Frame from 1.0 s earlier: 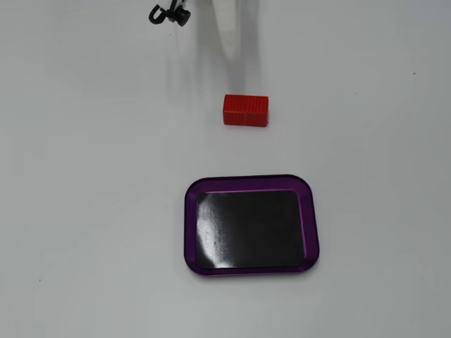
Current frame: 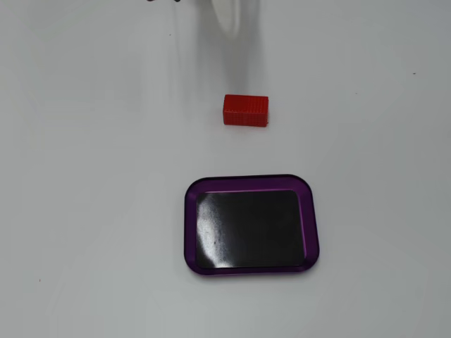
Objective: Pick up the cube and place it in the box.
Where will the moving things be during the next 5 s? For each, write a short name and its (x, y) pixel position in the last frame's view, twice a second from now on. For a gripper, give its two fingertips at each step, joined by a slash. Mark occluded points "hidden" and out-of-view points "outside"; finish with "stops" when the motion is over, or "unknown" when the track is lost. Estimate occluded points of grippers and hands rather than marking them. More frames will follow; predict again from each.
red rectangular block: (246, 111) (246, 111) (246, 111) (246, 111) (246, 111) (248, 106) (250, 89) (251, 72) (257, 137) (260, 202) (260, 227)
white robot gripper: (230, 34)/(233, 39) (231, 70)/(233, 59) (232, 105)/(233, 80) (233, 135)/(233, 97) (234, 138)/(234, 101) (235, 122)/(235, 100) (234, 101)/(234, 84) (233, 81)/(233, 67) (241, 150)/(240, 130) (245, 214)/(243, 188) (244, 214)/(242, 184)

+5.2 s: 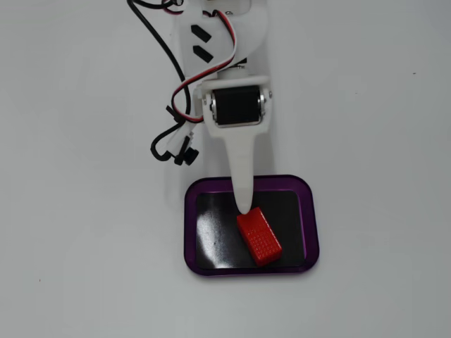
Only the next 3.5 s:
white robot gripper: (244, 213)/(242, 182) (236, 99)/(236, 87) (230, 13)/(233, 16) outside (234, 58)/(237, 60) stops

